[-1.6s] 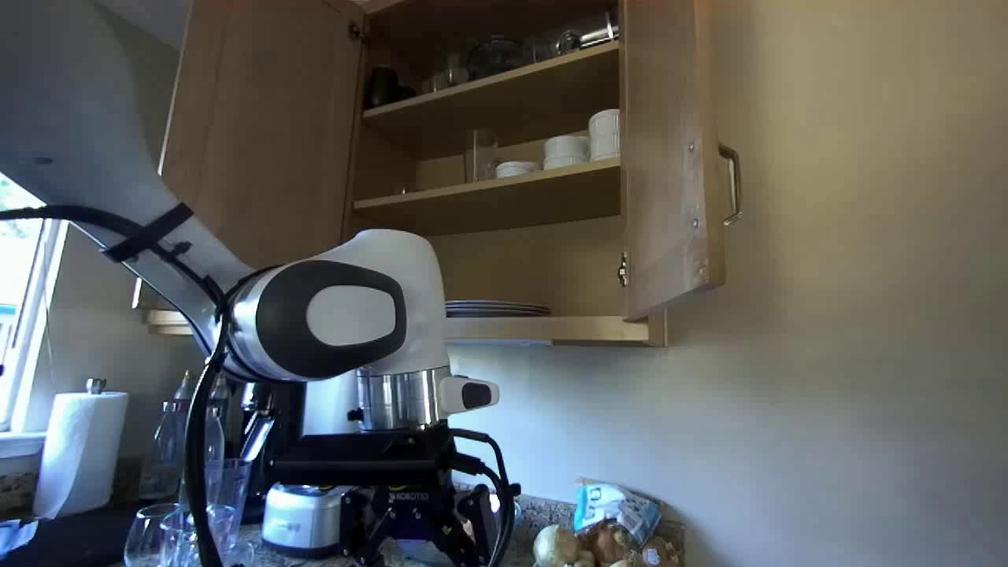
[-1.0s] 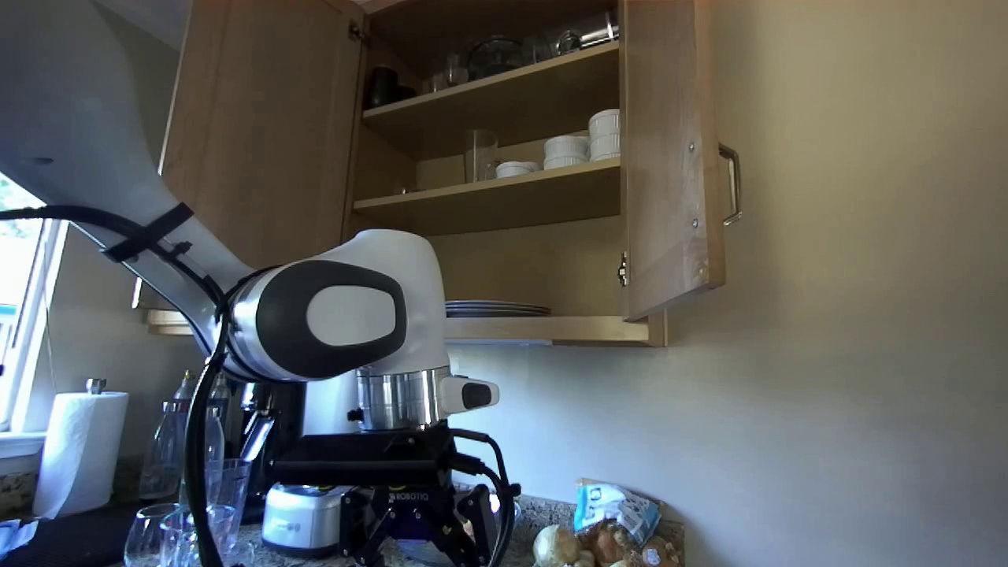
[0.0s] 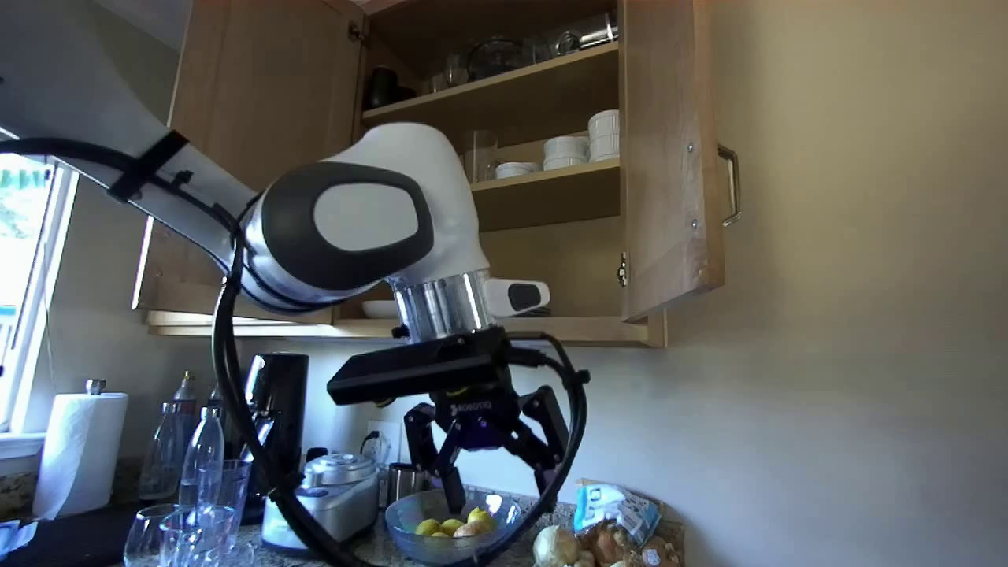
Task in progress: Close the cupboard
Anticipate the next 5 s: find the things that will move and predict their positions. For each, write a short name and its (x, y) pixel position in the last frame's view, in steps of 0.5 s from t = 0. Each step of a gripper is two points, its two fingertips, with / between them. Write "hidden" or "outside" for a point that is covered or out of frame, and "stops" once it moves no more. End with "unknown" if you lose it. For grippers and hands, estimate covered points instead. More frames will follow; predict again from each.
wooden cupboard door with metal handle: (669, 142) (669, 142) (669, 142) (669, 142) (669, 142) (669, 142) (669, 142) (651, 139) (584, 137) (538, 143) (540, 142)
gripper: (549, 505)/(464, 510) (582, 378)/(502, 397) (615, 301)/(535, 330) (651, 249)/(567, 286) (726, 203)/(624, 250) (766, 204)/(656, 245) (756, 230)/(655, 259) (702, 259)/(612, 277) (568, 264)/(488, 275) (412, 297)/(340, 298) (376, 384)/(301, 379)

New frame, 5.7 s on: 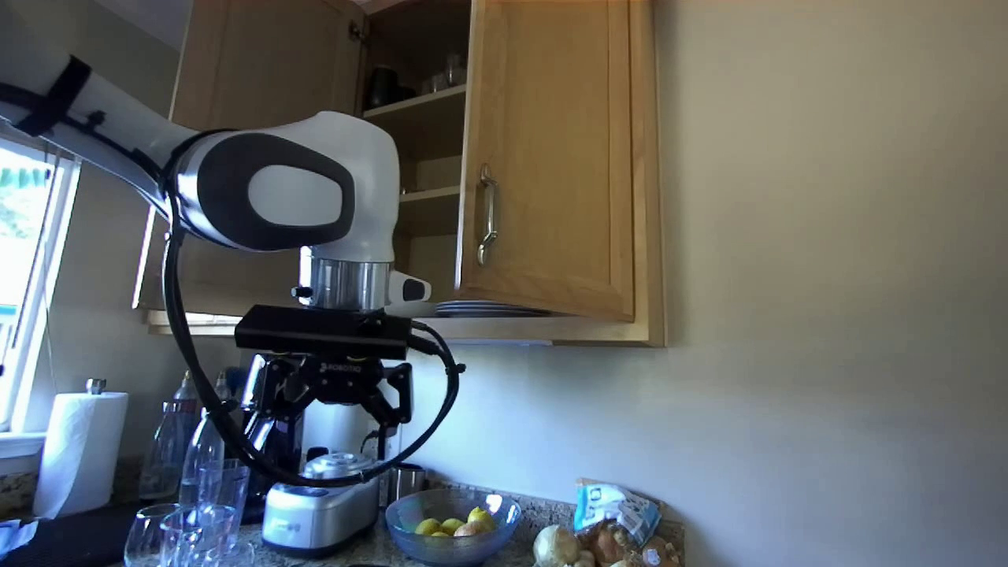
gripper: (381, 456)/(300, 453) (442, 471)/(356, 474) (526, 389)/(435, 400) (607, 256)/(516, 285) (591, 263)/(524, 287) (553, 282)/(496, 301) (489, 283)/(441, 298) (481, 279)/(434, 292) (499, 326)/(441, 338) (461, 401)/(387, 403) (393, 421)/(318, 423)

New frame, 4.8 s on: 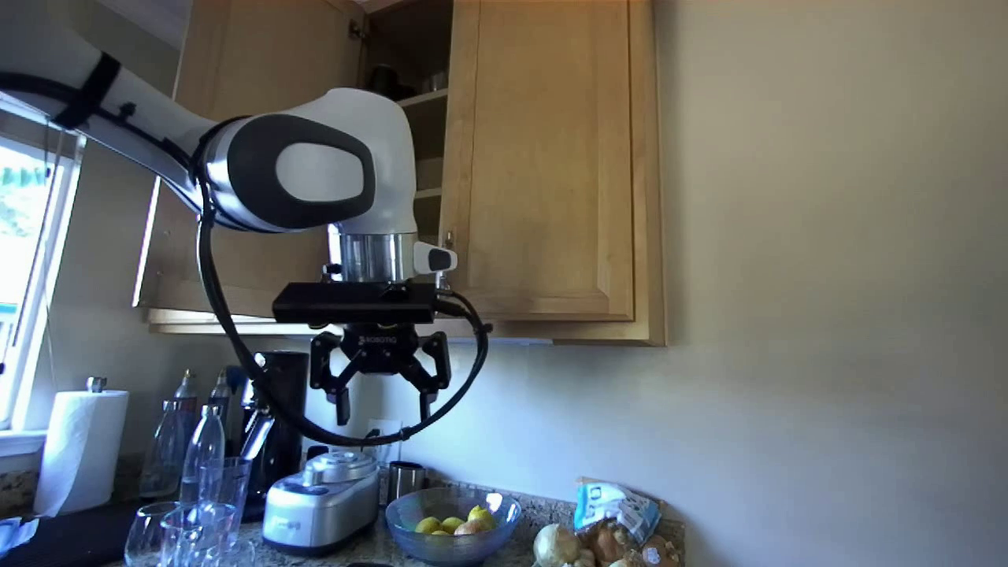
gripper: (423, 423)/(348, 424) (351, 406)/(280, 403) (322, 399)/(261, 389) (318, 400)/(257, 389) (269, 374)/(209, 361) (213, 328)/(148, 314) (180, 294)/(115, 277) (160, 285)/(97, 265) (149, 279)/(87, 264) (174, 274)/(116, 269) (194, 280)/(140, 277)

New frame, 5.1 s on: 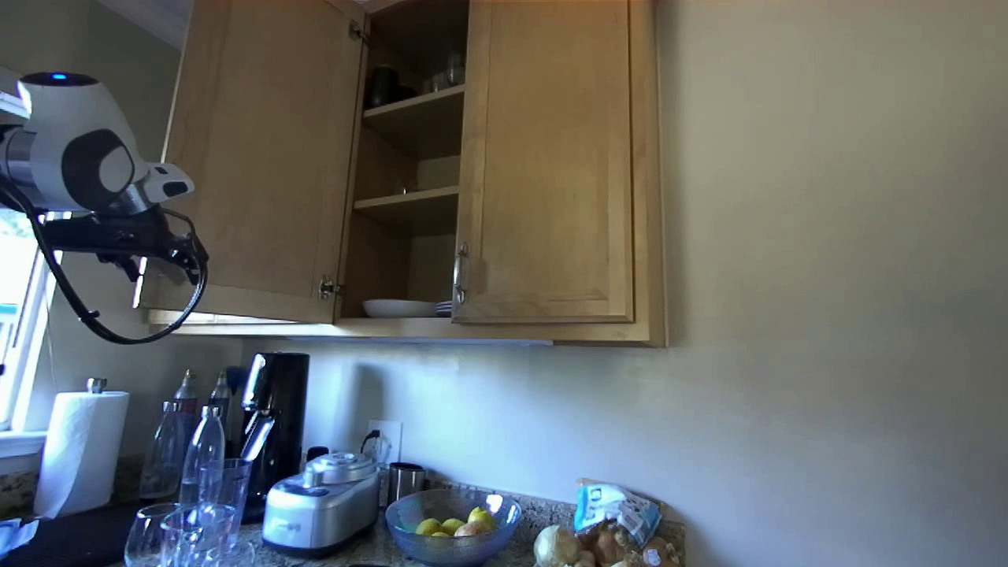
wooden cupboard door with metal handle: (260, 151) (260, 151) (260, 151) (260, 151) (261, 151) (274, 149) (313, 146) (355, 149) (377, 154) (383, 156) (386, 158)
gripper: (194, 280)/(140, 277) (193, 282)/(139, 278) (186, 288)/(133, 282) (198, 284)/(148, 279) (204, 284)/(154, 282) (221, 282)/(170, 283) (305, 278)/(259, 281) (376, 265)/(336, 270) (360, 310)/(311, 314) (335, 332)/(282, 328) (315, 375)/(268, 355)

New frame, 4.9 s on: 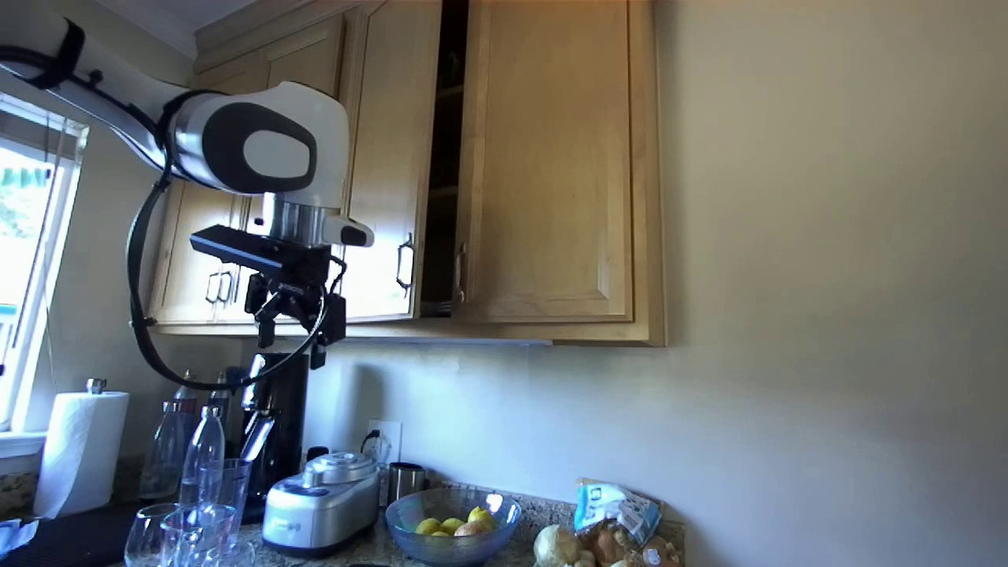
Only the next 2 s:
gripper: (317, 365)/(269, 347) (302, 429)/(259, 401) (299, 445)/(256, 416) stops

